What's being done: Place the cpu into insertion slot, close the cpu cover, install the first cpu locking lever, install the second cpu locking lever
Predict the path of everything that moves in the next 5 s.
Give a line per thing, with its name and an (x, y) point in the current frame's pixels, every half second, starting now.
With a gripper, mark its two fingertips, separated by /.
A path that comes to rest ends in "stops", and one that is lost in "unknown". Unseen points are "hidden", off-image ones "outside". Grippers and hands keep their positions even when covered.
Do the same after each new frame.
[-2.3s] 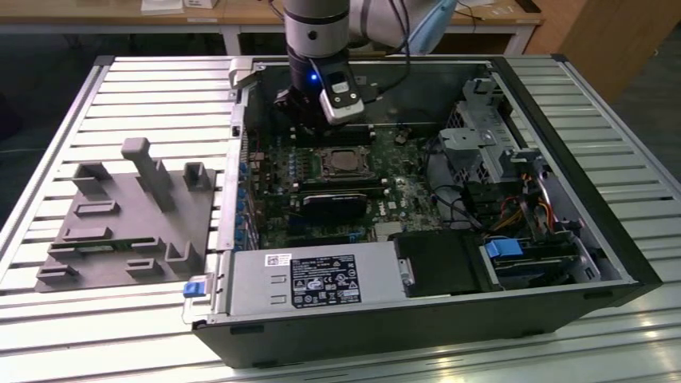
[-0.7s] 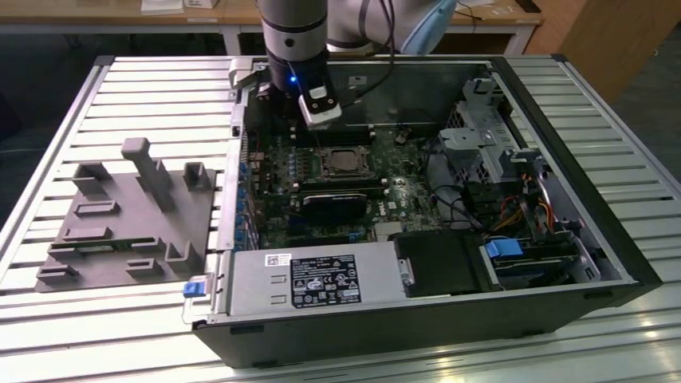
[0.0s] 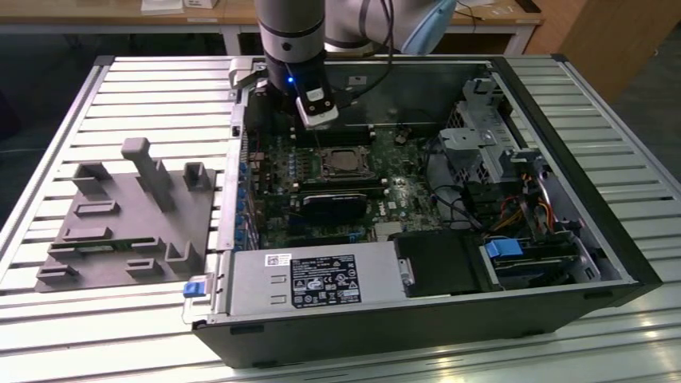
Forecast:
first metal CPU locking lever: (317, 137) (317, 137) (317, 137) (320, 136) (326, 136) (338, 138) stops
gripper: (303, 125)/(303, 125) (304, 125)/(303, 125) (308, 125)/(308, 125) (314, 124)/(314, 124) (321, 124)/(321, 124) (329, 124)/(329, 124) (336, 124)/(336, 124) (340, 124)/(340, 124) (343, 124)/(343, 124) stops

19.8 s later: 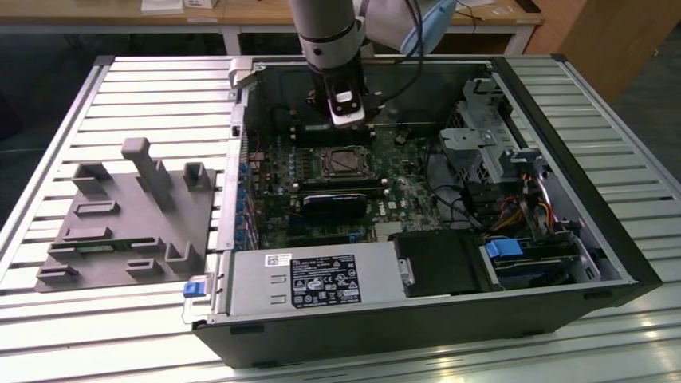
gripper: (353, 135)/(353, 135) (350, 137)/(350, 137) (348, 141)/(348, 141) (347, 145)/(347, 145) (348, 150)/(348, 150) (348, 154)/(348, 154) (348, 155)/(348, 155) (348, 154)/(348, 154) (349, 150)/(349, 150) stops

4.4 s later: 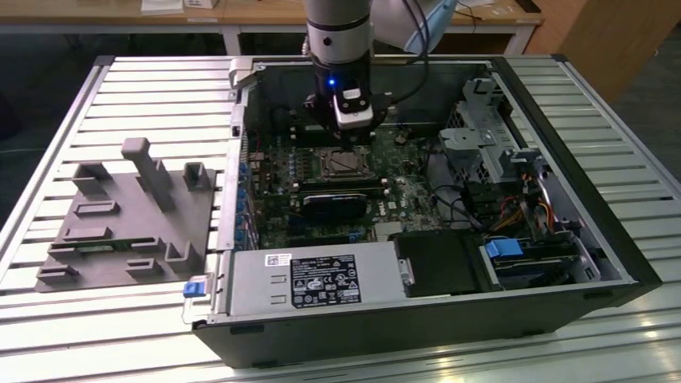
gripper: (350, 148)/(349, 148) (350, 148)/(350, 148) (350, 148)/(350, 148) (350, 148)/(349, 148) (350, 147)/(350, 147) (350, 148)/(350, 148) (350, 151)/(350, 151) (351, 154)/(351, 154) (352, 158)/(352, 158) (352, 163)/(352, 163) (352, 164)/(352, 164)

